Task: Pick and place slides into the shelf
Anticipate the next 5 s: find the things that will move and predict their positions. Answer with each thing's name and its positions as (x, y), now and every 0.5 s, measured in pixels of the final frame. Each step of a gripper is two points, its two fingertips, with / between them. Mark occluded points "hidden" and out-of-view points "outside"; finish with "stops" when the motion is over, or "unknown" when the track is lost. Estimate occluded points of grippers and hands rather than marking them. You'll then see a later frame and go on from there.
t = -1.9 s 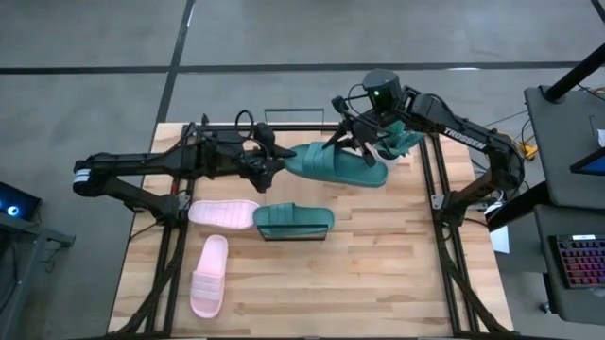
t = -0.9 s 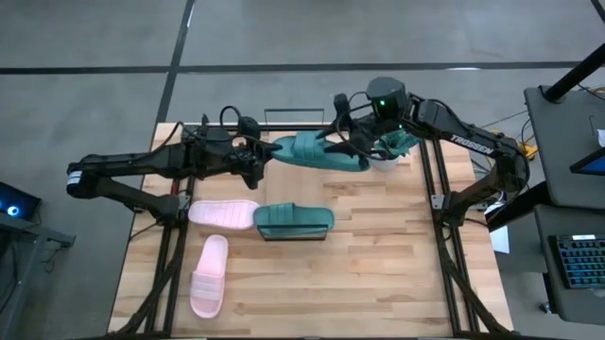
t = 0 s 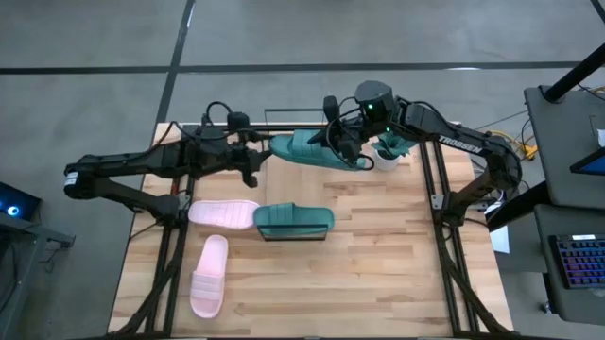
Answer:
teal slide sandal: (317, 150) (310, 160) (304, 174) (302, 178) (302, 187) stops
robot's left gripper: (272, 134)/(274, 146) (240, 132)/(246, 151) (227, 128)/(235, 146) (214, 123)/(224, 139) (205, 124)/(215, 140) (205, 124)/(216, 140) (208, 125)/(218, 141) (209, 125)/(219, 141) (212, 127)/(222, 143) (224, 140)/(230, 156) (230, 168)/(234, 185)
robot's right gripper: (309, 144)/(309, 144) (299, 154)/(299, 154) (291, 173)/(291, 173) (292, 181)/(292, 181) (291, 188)/(291, 188) (287, 192)/(287, 192) (289, 193)/(288, 193) (292, 191)/(288, 188) (298, 191)/(292, 186) (300, 165)/(296, 158) (310, 143)/(308, 136)

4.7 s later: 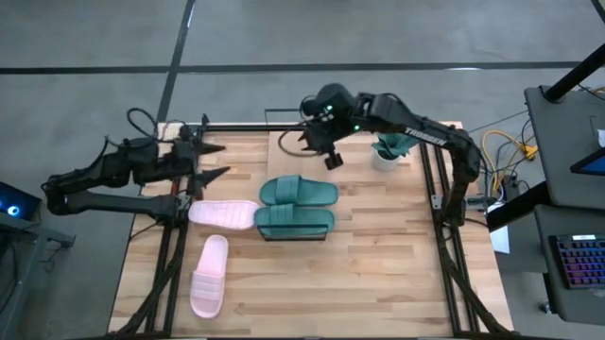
robot's left gripper: (233, 150)/(238, 168) (223, 178)/(226, 194) (222, 192)/(225, 207) (201, 196)/(205, 210) (228, 193)/(231, 207) (232, 199)/(232, 215) (242, 192)/(240, 207) (246, 194)/(244, 206) (244, 200)/(242, 210) (240, 199)/(239, 209) (223, 199)/(225, 208)
robot's right gripper: (302, 150)/(299, 143) (312, 145)/(310, 138) (312, 152)/(310, 145) (311, 146)/(309, 139) stops

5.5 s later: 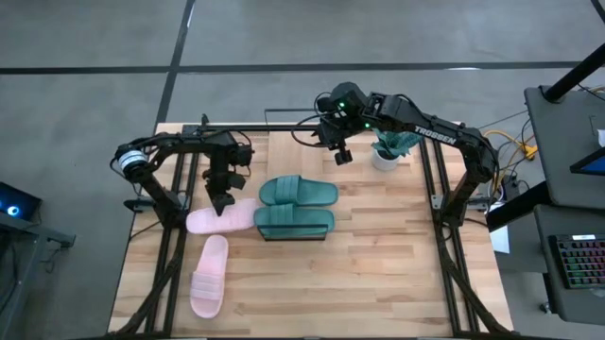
pink slide sandal: (223, 217) (225, 218) (225, 219) (226, 220) (225, 221) (225, 221) (226, 214) (231, 194) (230, 187) (231, 179) (251, 150)
robot's left gripper: (216, 205)/(219, 214) (212, 209)/(217, 215) (213, 212)/(219, 217) (212, 212)/(220, 217) (210, 218)/(218, 222) (213, 220)/(215, 221) (208, 211)/(209, 212) (219, 188)/(221, 189) (218, 187)/(219, 189) (211, 181)/(213, 182) (220, 160)/(222, 162)

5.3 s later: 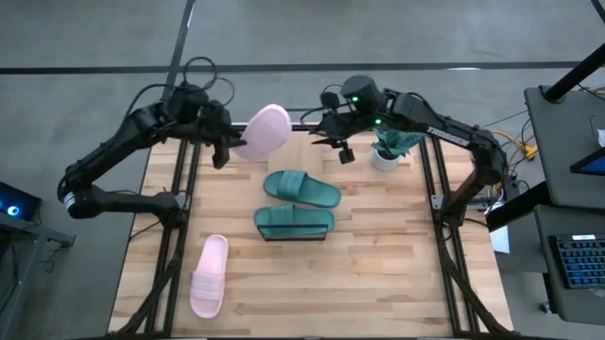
pink slide sandal: (264, 132) (250, 161) (241, 178) (240, 176) (262, 135) (272, 104) (285, 98) (292, 99) (297, 101) (296, 120) (290, 152)
robot's left gripper: (243, 136)/(244, 139) (247, 158)/(246, 161) (251, 162)/(250, 166) (250, 163)/(248, 166) (259, 121)/(259, 124) (247, 92)/(249, 95) (258, 91)/(260, 93) (272, 92)/(273, 94) (275, 91)/(277, 94) (268, 107)/(271, 115) (255, 125)/(258, 135)
robot's right gripper: (312, 143)/(310, 136) (332, 162)/(328, 154) (310, 171)/(307, 164) (294, 176)/(289, 164) (294, 166)/(291, 149) (307, 141)/(309, 122) (310, 144)/(311, 126) (316, 130)/(318, 113) (319, 122)/(319, 119) (322, 125)/(322, 123) (319, 160)/(319, 160)

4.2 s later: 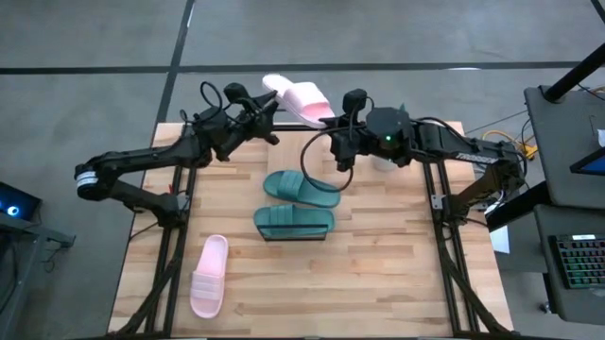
pink slide sandal: (300, 101) (294, 133) (292, 153) (295, 155) (296, 155) (296, 142) (300, 126) (299, 131) (298, 137) (299, 144) (300, 151)
robot's left gripper: (275, 93)/(278, 97) (256, 114)/(260, 124) (262, 128)/(264, 137) (276, 132)/(278, 142) (283, 141)/(283, 144) (281, 130)/(281, 130) (289, 115)/(289, 115) (295, 122)/(295, 122) (298, 129)/(298, 129) (298, 127)/(297, 133) (295, 126)/(293, 138)
robot's right gripper: (320, 120)/(320, 119) (321, 136)/(321, 135) (319, 163)/(319, 163) (318, 163)/(318, 162) (319, 164)/(318, 163) (322, 158)/(319, 152) (330, 155)/(328, 147) (334, 157)/(331, 150) stops

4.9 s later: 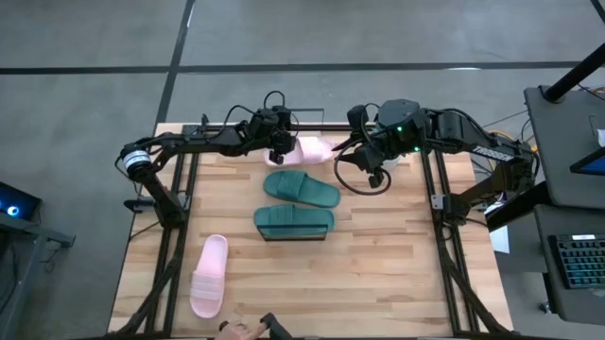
robot's left gripper: (296, 125)/(294, 137) (283, 134)/(282, 147) (272, 150)/(270, 163) (270, 153)/(269, 165) (273, 146)/(272, 159) (267, 138)/(267, 150) (267, 136)/(267, 148) (277, 139)/(277, 152) (272, 151)/(267, 166) (262, 154)/(258, 170) (260, 151)/(257, 167)
robot's right gripper: (334, 158)/(332, 152) (334, 158)/(332, 152) (334, 161)/(332, 156) (334, 161)/(332, 156) (335, 161)/(333, 156) (335, 162)/(333, 157) (335, 162)/(333, 157) (335, 167)/(333, 163) (329, 152)/(328, 148) (326, 158)/(325, 150) (321, 157)/(319, 148)

